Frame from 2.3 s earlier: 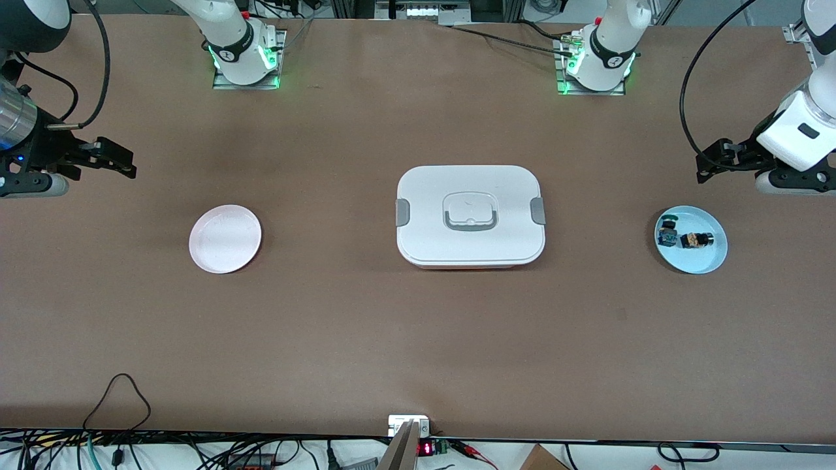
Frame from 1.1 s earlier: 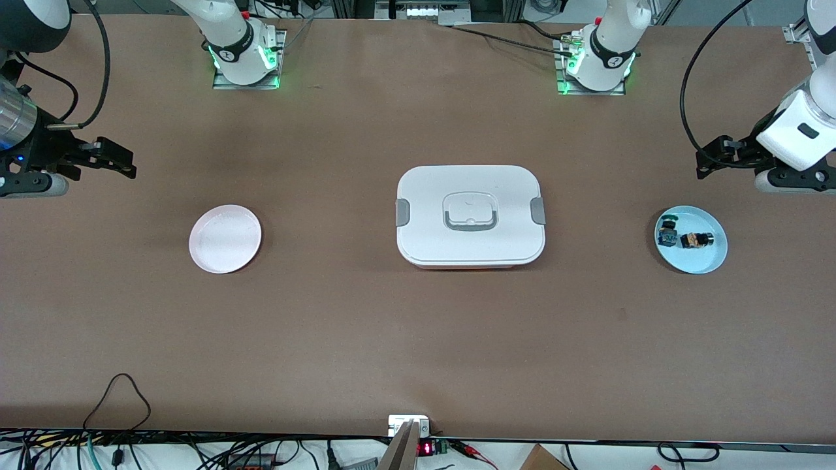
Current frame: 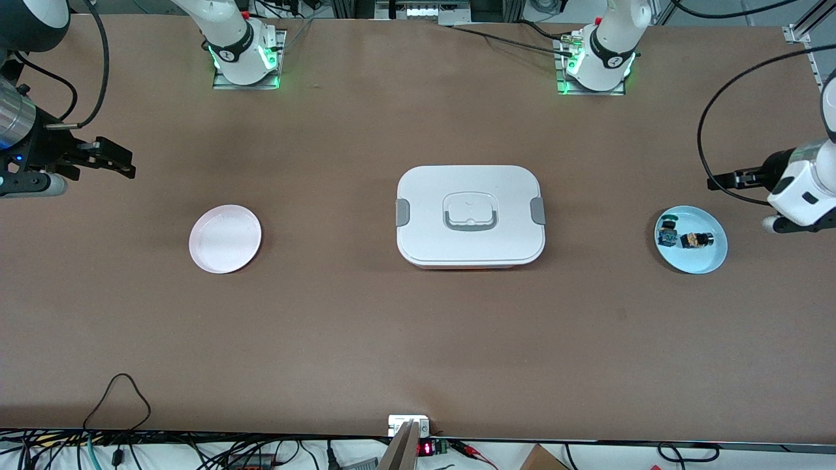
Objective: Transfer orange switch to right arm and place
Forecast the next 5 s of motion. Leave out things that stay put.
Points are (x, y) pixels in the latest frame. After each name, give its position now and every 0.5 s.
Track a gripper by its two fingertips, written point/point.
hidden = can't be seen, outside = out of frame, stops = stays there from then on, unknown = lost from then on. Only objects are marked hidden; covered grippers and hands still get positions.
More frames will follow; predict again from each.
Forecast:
orange and black switch: (698, 240) (698, 240) (698, 240) (698, 240) (698, 240) (698, 240) (699, 236) (703, 225) (660, 210) (586, 198) (495, 185)
robot's left gripper: (711, 185)/(755, 179) (706, 220)/(747, 214) (697, 244)/(735, 243) (688, 242)/(724, 241) (686, 243)/(721, 242) (681, 241)/(713, 240) (686, 241)/(712, 240) (697, 228)/(726, 231) (645, 203)/(669, 215) (567, 182)/(575, 211) (490, 167)/(492, 205)

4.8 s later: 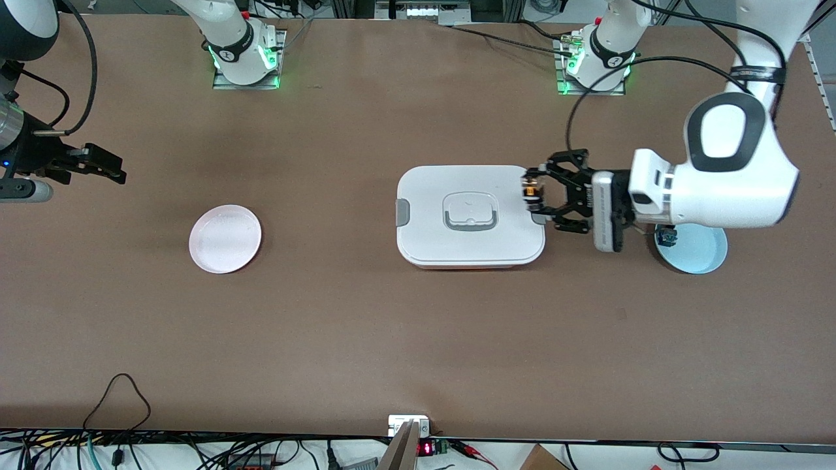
orange and black switch: (533, 192) (456, 183) (403, 176) (373, 166) stops
robot's left gripper: (508, 170)/(511, 205) (456, 165)/(456, 206) (388, 157)/(393, 198) (365, 147)/(371, 187) stops
robot's right gripper: (75, 179)/(124, 179) (148, 170)/(179, 161) (235, 178)/(242, 164) (300, 185)/(295, 172) (337, 176)/(328, 165) (354, 171)/(345, 161) (369, 173)/(361, 165) (381, 172)/(375, 165) (383, 172)/(377, 166) stops

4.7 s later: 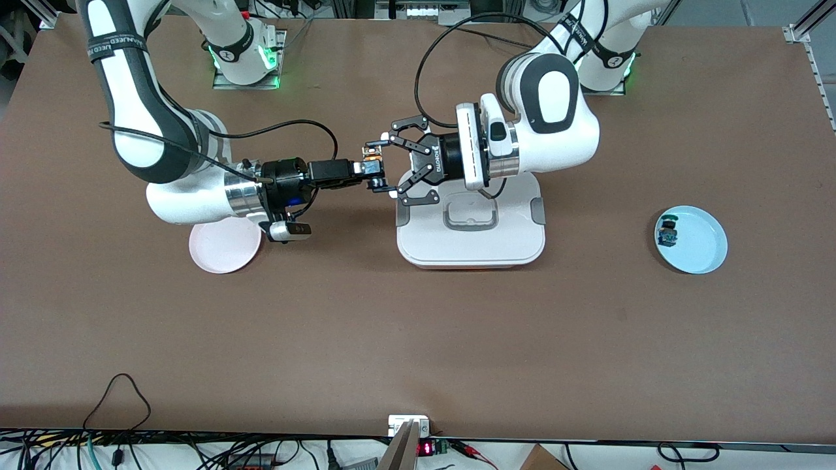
orange and black switch: (375, 170) (374, 169) (373, 168) (363, 170) (333, 179) (303, 189) (254, 205) (222, 223) (214, 229) (216, 232) (222, 232)
robot's left gripper: (367, 150)/(373, 190) (367, 150)/(373, 190) (374, 147)/(383, 200) (400, 141)/(403, 198) (476, 122)/(472, 177) (546, 137)/(557, 181) (636, 156)/(673, 187) (692, 175)/(746, 192) (709, 182)/(766, 189) (702, 174)/(758, 180) (701, 173)/(756, 179)
robot's right gripper: (385, 169)/(382, 165) (385, 169)/(383, 165) (385, 168)/(382, 165) (377, 175)/(373, 170) (337, 195)/(336, 190) (305, 196)/(311, 188) (254, 210)/(265, 199) (211, 228)/(221, 213) (206, 240)/(212, 224) (213, 240)/(217, 225) (219, 241)/(222, 226)

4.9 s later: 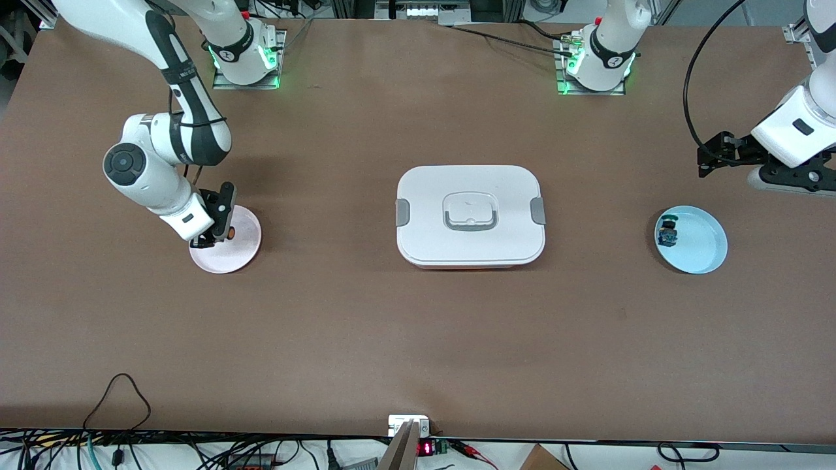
robot's right gripper: (218, 241)/(221, 226) (223, 240)/(226, 226) (228, 236)/(230, 222) (224, 243)/(229, 213) (199, 250)/(207, 215) (155, 256)/(179, 218) (145, 230)/(186, 209) (123, 194)/(170, 188) (52, 176)/(102, 177) (49, 166)/(100, 168) (48, 156)/(100, 158)

